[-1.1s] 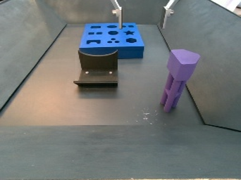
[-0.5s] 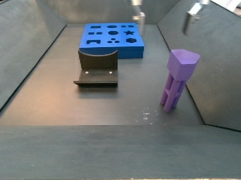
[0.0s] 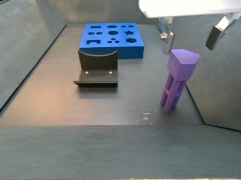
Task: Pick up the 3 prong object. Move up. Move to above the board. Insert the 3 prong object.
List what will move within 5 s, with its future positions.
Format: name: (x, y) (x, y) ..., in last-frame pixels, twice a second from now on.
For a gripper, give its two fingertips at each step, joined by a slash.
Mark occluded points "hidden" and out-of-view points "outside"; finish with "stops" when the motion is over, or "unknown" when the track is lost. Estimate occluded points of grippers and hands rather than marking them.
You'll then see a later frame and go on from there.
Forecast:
purple three-prong object: (178, 76) (178, 76) (178, 76) (183, 76) (184, 71) (185, 66) (192, 53) (208, 30) (204, 13) (182, 7) (157, 3)
gripper: (168, 51)/(205, 47) (169, 61)/(205, 57) (168, 72)/(204, 66) (178, 71)/(194, 69) (180, 70)/(196, 67) (178, 68)/(194, 66) (184, 49)/(202, 47) (205, 17)/(224, 17) outside outside outside

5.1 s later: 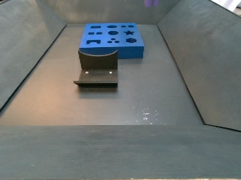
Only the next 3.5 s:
purple three-prong object: (152, 2) hidden hidden hidden hidden (110, 8) (113, 14) (116, 18)
gripper: outside outside outside outside outside outside (107, 4)/(118, 6) (111, 8)/(122, 10)

